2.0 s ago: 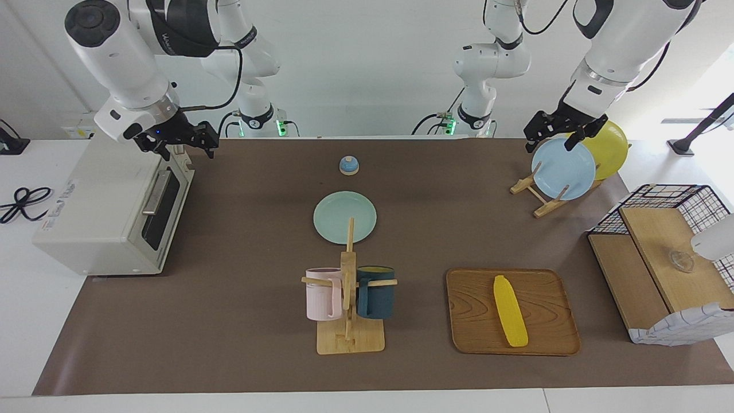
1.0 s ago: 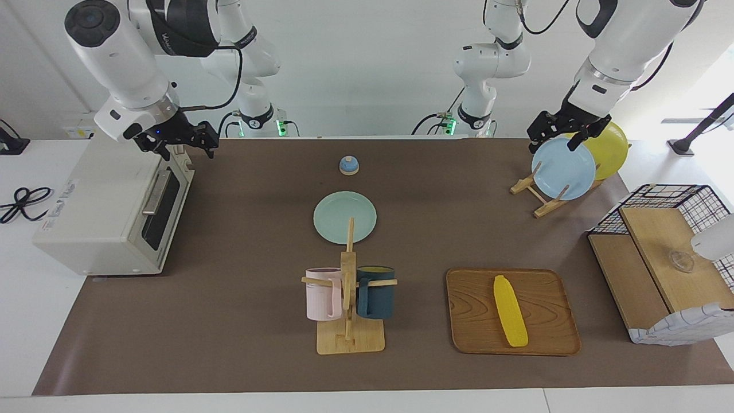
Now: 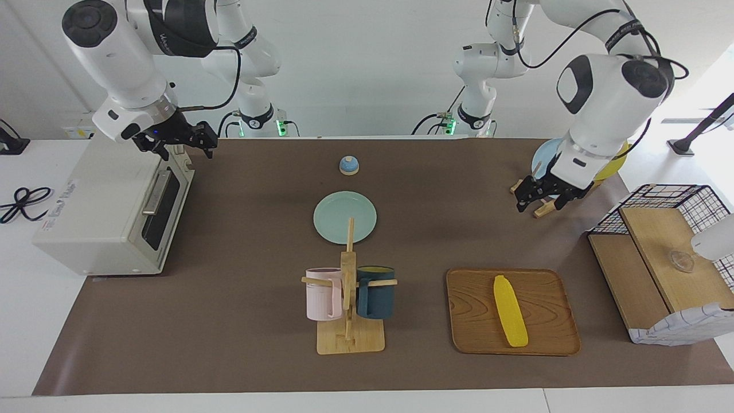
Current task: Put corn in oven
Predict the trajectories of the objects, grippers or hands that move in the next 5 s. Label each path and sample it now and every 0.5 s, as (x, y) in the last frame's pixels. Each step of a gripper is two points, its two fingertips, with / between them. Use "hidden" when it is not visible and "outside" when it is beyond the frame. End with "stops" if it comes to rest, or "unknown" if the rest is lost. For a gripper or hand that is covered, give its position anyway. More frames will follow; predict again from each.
yellow corn cob: (510, 311) (510, 311) (510, 311) (510, 311) (510, 311) (513, 310) (495, 261) (430, 208) (373, 200) (360, 205) (352, 212)
oven door with glass window: (166, 211) (166, 211) (166, 211) (166, 211) (166, 211) (168, 212) (174, 214) (185, 218) (196, 224) stops
robot's left gripper: (522, 212)/(557, 209) (497, 272)/(530, 272) (503, 299)/(538, 298) (499, 316)/(533, 315) (504, 321)/(532, 321) (507, 321)/(527, 321) (497, 272)/(518, 272) (422, 219)/(442, 218) (363, 208)/(381, 208) (342, 219)/(359, 219) (339, 221)/(356, 222)
robot's right gripper: (168, 157)/(208, 155) (183, 180)/(198, 177) (173, 182)/(174, 182) (159, 183)/(159, 183) (161, 185)/(161, 185) (174, 187)/(174, 187) (188, 192)/(188, 192) (210, 202)/(211, 202) (229, 218)/(229, 218) (235, 228)/(236, 228) (247, 229)/(250, 229)

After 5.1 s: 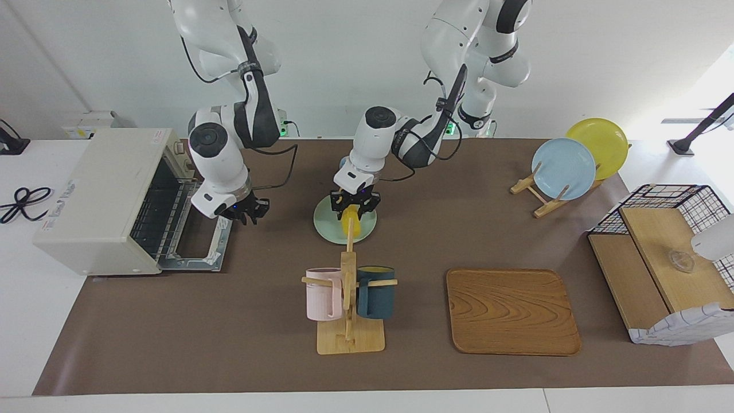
yellow corn cob: (350, 213) (346, 216) (346, 216) (346, 216) (346, 216) (346, 216) (346, 216) (345, 216) (329, 221) (284, 218) (225, 208)
light green plate: (345, 217) (345, 217) (345, 217) (345, 217) (345, 217) (345, 217) (345, 217) (344, 218) (328, 222) (284, 219) (226, 208)
robot's left gripper: (339, 222)/(356, 222) (336, 221)/(365, 221) (379, 208)/(411, 207) (486, 211)/(520, 208) (529, 190)/(566, 188) (525, 185)/(562, 183) (526, 176)/(563, 174) (526, 172)/(564, 170) stops
robot's right gripper: (245, 224)/(253, 223) (234, 196)/(251, 195) (267, 179)/(284, 177) (336, 176)/(358, 173) (373, 198)/(392, 194) (375, 209)/(387, 207) (368, 214)/(379, 211) (370, 211)/(371, 211) (357, 214)/(358, 214) (304, 214)/(305, 214) (256, 199)/(257, 199)

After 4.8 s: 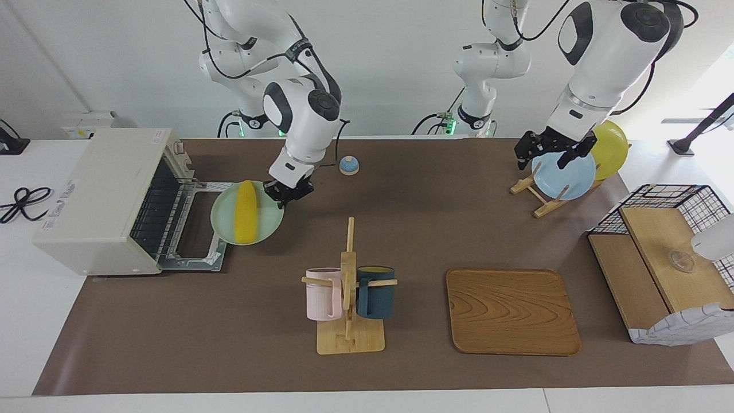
yellow corn cob: (245, 212) (202, 203) (174, 205) (165, 210) (162, 211) (159, 212) (153, 212) stops
light green plate: (247, 212) (203, 203) (176, 203) (167, 207) (164, 208) (162, 210) stops
robot's right gripper: (280, 207)/(281, 207) (232, 199)/(233, 199) (211, 200)/(212, 200) (199, 205)/(200, 205) (185, 205)/(199, 205) (183, 205)/(196, 205) (179, 204)/(189, 204) (196, 205)/(211, 205) (237, 205)/(237, 205) (245, 204)/(246, 204) (244, 199)/(244, 199)

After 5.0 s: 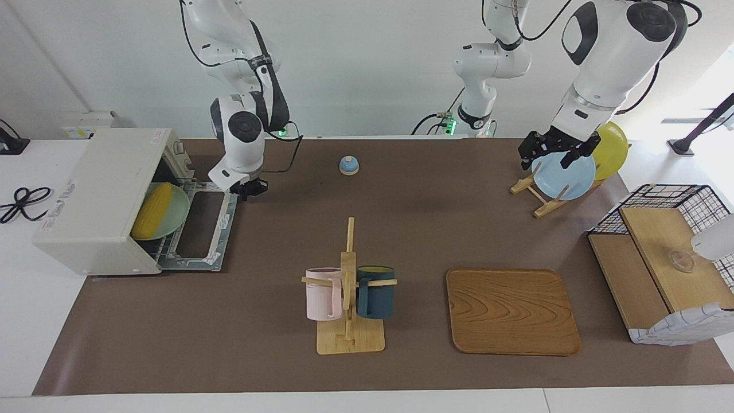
light green plate: (157, 211) (157, 211) (157, 211) (153, 210) (143, 209) (135, 208) stops
oven door with glass window: (201, 226) (201, 226) (201, 226) (198, 224) (188, 219) (175, 214) (168, 212) stops
robot's right gripper: (244, 199)/(244, 199) (240, 201)/(241, 201) (240, 201)/(240, 201) (237, 197)/(237, 197) (216, 191)/(216, 191) (188, 186)/(189, 186) (162, 179)/(163, 179) (161, 171)/(161, 171) (197, 169)/(200, 169) (249, 163)/(259, 162) (217, 150)/(257, 148)

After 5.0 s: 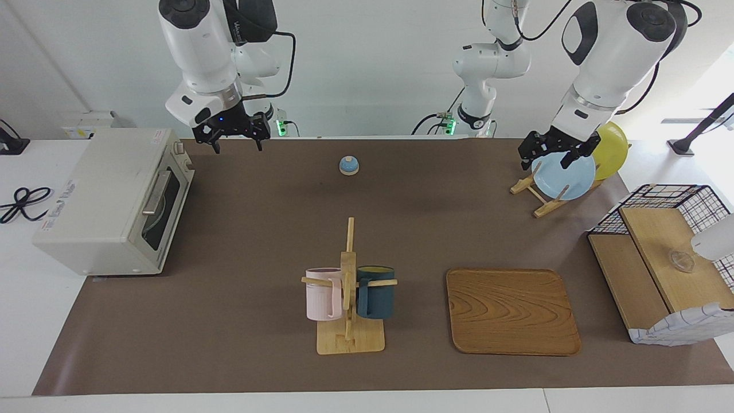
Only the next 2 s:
robot's right gripper: (220, 151)/(258, 149) (201, 158)/(241, 157) (197, 157)/(238, 156) (196, 157)/(237, 156) (191, 157)/(232, 157)

